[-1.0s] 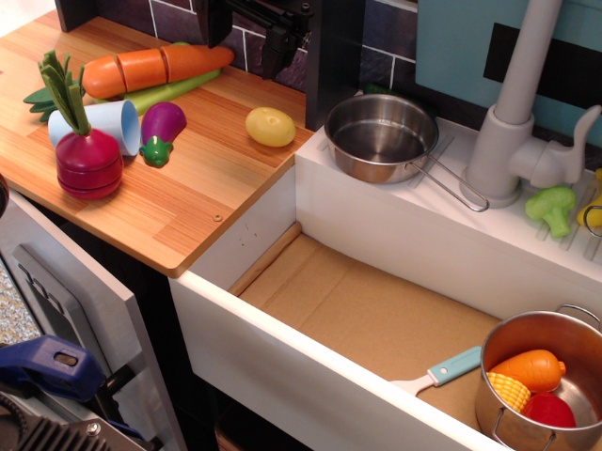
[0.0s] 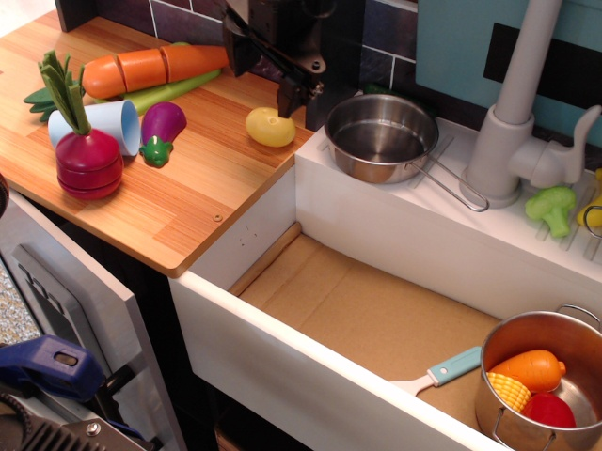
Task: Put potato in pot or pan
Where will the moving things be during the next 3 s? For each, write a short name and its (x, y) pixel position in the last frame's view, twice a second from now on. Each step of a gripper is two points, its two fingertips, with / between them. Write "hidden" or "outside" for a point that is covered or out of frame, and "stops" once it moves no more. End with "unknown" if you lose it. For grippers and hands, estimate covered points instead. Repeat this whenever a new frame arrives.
yellow toy potato: (270, 127) (270, 127) (270, 127) (270, 127) (268, 127) (285, 99) (302, 71)
black robot gripper: (236, 76)/(283, 117) (239, 91)/(283, 130) (237, 108)/(278, 144) (240, 116)/(281, 149) (243, 130)/(282, 159) (256, 102)/(302, 132) (269, 75)/(322, 106)

